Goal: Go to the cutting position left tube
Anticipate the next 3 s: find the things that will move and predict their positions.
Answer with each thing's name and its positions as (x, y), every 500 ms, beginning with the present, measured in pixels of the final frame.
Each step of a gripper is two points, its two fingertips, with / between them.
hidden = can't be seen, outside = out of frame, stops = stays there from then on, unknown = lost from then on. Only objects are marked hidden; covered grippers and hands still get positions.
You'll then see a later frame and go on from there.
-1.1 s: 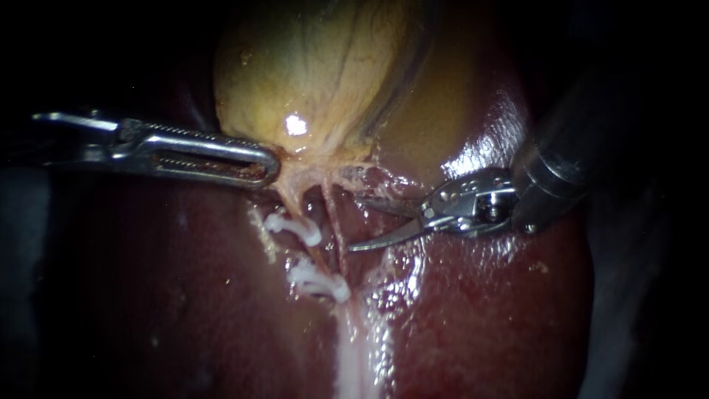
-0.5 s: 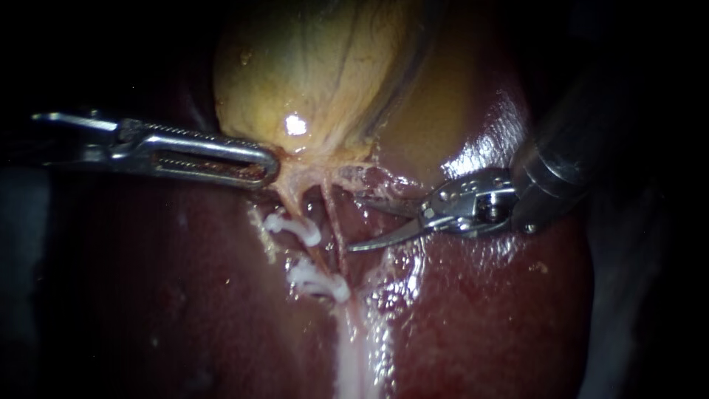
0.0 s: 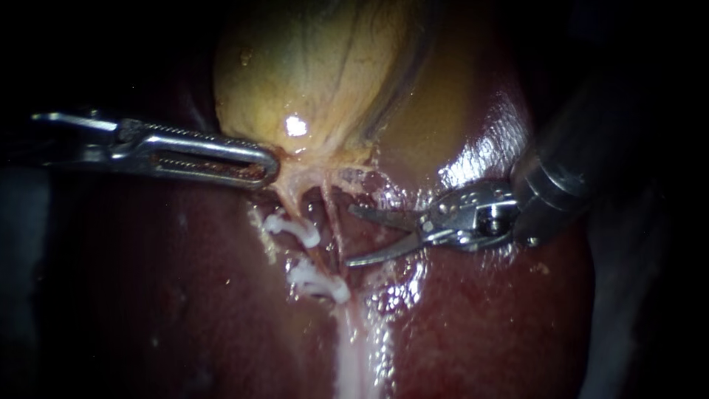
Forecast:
right gripper: (350, 208)/(346, 263) (346, 221)/(342, 277) (341, 234)/(338, 292) (331, 237)/(326, 297) (312, 245)/(303, 302) (289, 242)/(276, 298) (265, 237)/(248, 292)

